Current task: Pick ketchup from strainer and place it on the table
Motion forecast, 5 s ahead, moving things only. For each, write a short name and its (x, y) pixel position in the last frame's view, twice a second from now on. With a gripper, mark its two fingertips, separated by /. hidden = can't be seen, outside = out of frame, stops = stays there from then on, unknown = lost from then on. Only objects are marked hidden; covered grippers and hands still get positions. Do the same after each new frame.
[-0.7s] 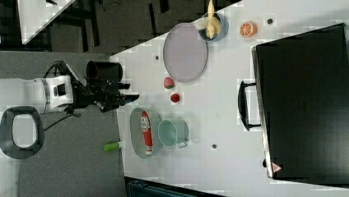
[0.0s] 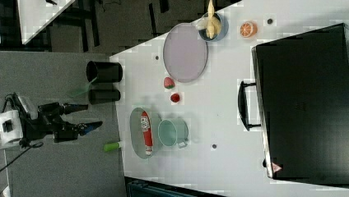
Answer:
red ketchup bottle: (147, 132) (147, 132) (147, 132) (147, 132) (147, 132) (147, 132) (139, 132) (131, 133) (127, 124) (128, 105) (145, 99)
black robot gripper: (88, 107)/(102, 123) (99, 116)/(110, 126) (110, 126)/(118, 130) (121, 134)/(126, 132) (133, 130)/(137, 130) (145, 126)/(149, 128) (140, 127)/(144, 128) (134, 128)/(138, 129) (131, 120)/(135, 121) (132, 101)/(137, 102) (148, 95)/(154, 97)

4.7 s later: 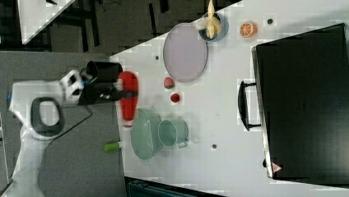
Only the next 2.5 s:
red ketchup bottle: (128, 96) (158, 101) (187, 106) (200, 113) (205, 114) (209, 112)
black robot gripper: (132, 93)/(137, 94) (161, 98)/(167, 99) (190, 102)/(196, 105) (201, 108)/(210, 110) (195, 104)/(208, 108) (189, 98)/(204, 104)

